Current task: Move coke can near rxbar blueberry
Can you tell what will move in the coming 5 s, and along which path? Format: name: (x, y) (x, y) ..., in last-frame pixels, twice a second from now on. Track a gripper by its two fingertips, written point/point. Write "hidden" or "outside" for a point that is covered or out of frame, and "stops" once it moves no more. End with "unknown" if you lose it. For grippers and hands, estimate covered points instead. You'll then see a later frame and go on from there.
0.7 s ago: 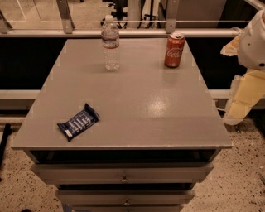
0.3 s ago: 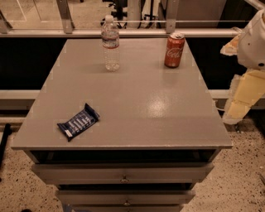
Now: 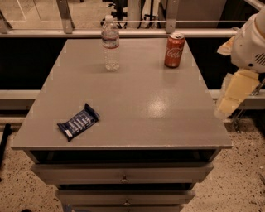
red coke can: (175, 50) (175, 50) (175, 50) (175, 50) (175, 50) (172, 50) (169, 51) (171, 48) (174, 45) (169, 47) (161, 50)
robot gripper: (219, 116)/(218, 51) (198, 97)/(211, 46) (187, 83)/(206, 43) (180, 74)/(202, 42) (172, 67)/(196, 41) (165, 61)/(183, 41) (158, 55)/(171, 42) (161, 52)/(173, 40) (164, 49)/(176, 37) (159, 51)/(171, 39) (151, 54)/(164, 41)

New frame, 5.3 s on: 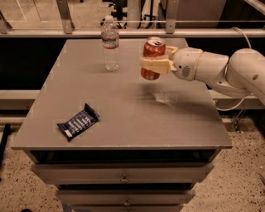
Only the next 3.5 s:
red coke can: (153, 58) (137, 75) (120, 88) (110, 92) (104, 95) (102, 95) (101, 95) (100, 96)
robot gripper: (141, 63)/(155, 49) (125, 80)/(139, 65) (108, 93)/(123, 77) (98, 97)/(113, 80) (91, 100)/(106, 83) (108, 101)/(123, 71) (125, 101)/(139, 59) (137, 101)/(150, 51)

